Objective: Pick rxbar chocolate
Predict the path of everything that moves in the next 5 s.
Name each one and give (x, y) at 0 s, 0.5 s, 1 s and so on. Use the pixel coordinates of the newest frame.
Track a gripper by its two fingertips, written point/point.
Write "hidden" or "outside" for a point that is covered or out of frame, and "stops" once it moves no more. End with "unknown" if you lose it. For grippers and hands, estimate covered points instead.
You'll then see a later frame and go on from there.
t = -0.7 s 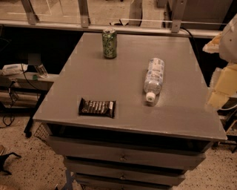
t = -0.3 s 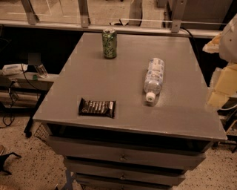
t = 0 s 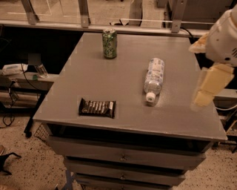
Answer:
black chocolate RXBAR: (97, 108) (97, 108) (97, 108) (97, 108) (97, 108) (97, 108) (97, 108) (97, 108) (96, 105) (95, 103) (97, 98)
robot gripper: (195, 108)/(190, 50) (159, 112)/(152, 56) (141, 114)/(134, 60) (129, 116)/(124, 65) (112, 119)/(109, 73) (105, 122)/(103, 78) (103, 123)/(102, 81) (101, 121)/(101, 84) (98, 114)/(99, 91) (96, 109)/(97, 94) (97, 104)/(98, 89)

